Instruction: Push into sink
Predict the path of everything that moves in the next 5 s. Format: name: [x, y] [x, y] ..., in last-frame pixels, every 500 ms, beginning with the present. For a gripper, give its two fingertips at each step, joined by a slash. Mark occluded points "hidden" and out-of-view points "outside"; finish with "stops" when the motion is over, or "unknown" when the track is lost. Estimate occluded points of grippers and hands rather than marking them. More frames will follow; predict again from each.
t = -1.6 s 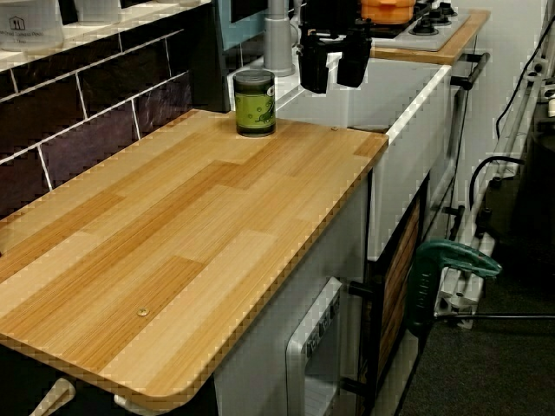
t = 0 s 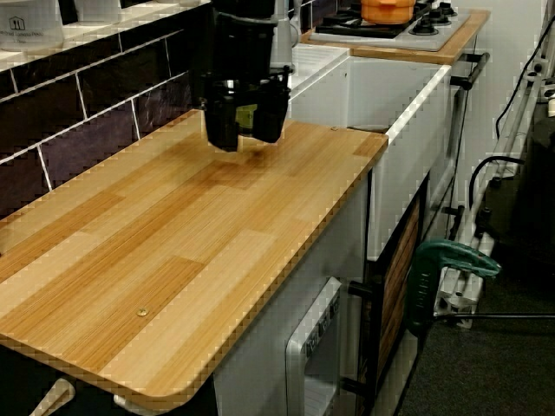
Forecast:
green labeled can: [255, 103] [255, 103] [255, 103] [255, 103] [255, 103] [260, 101] [269, 97] [278, 94] [284, 92] hidden hidden
black robot gripper: [227, 149]/[266, 140] [137, 173]/[184, 161] [122, 173]/[168, 161] [125, 168]/[169, 155] [130, 158]/[170, 146] [152, 143]/[189, 132] [185, 128]/[220, 117] [218, 114]/[251, 103] [246, 102]/[278, 92] [265, 96]/[298, 87] [284, 89]/[317, 82]

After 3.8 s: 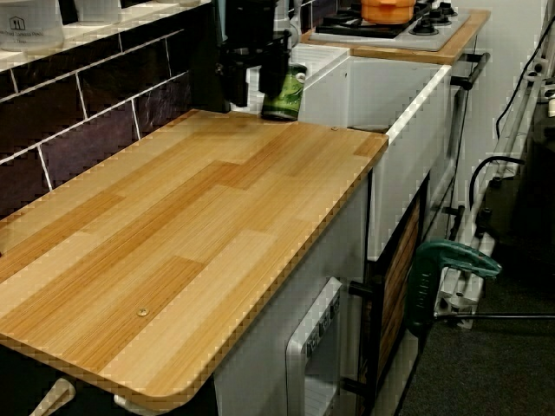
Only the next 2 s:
black robot gripper: [238, 105]/[270, 94] [258, 98]/[290, 89] [277, 92]/[309, 84] [284, 90]/[317, 83] [284, 90]/[317, 83]

